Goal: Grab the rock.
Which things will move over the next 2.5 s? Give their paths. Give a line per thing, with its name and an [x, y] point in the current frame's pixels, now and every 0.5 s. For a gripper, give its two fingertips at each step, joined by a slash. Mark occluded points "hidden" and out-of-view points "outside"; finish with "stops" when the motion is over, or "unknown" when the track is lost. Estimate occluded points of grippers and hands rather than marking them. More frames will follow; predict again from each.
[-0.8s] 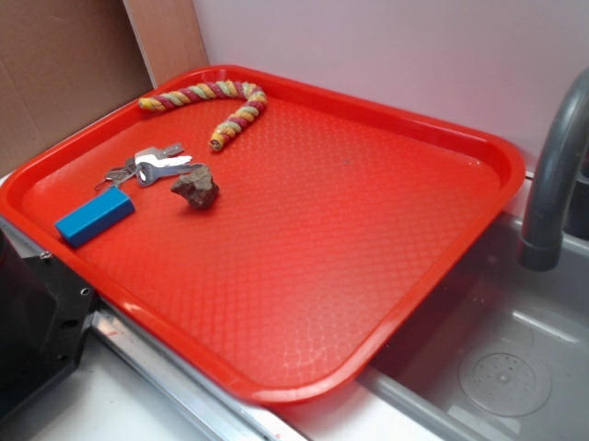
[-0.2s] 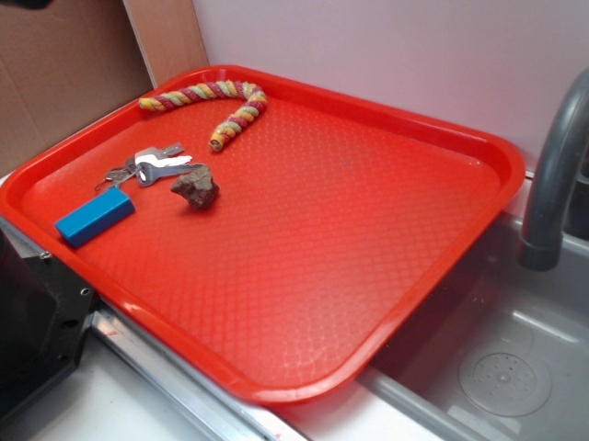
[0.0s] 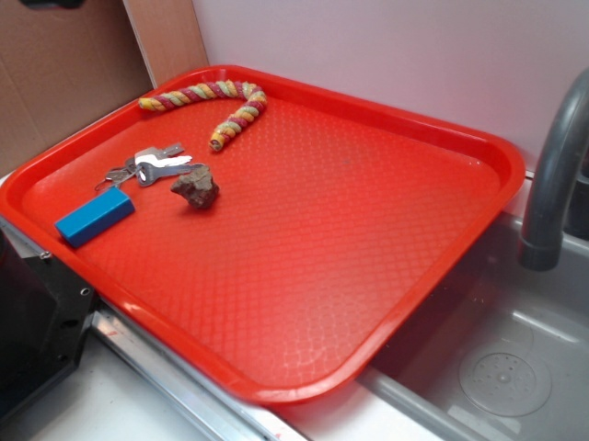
brown rock: [196, 186] [196, 186] [198, 186] [199, 185] [210, 183] [204, 172]
robot's right gripper: outside/[68, 10] [41, 53]/[128, 31] [130, 116]/[204, 89] [170, 185]/[239, 167] [198, 200]/[256, 185] [198, 195]/[241, 184]

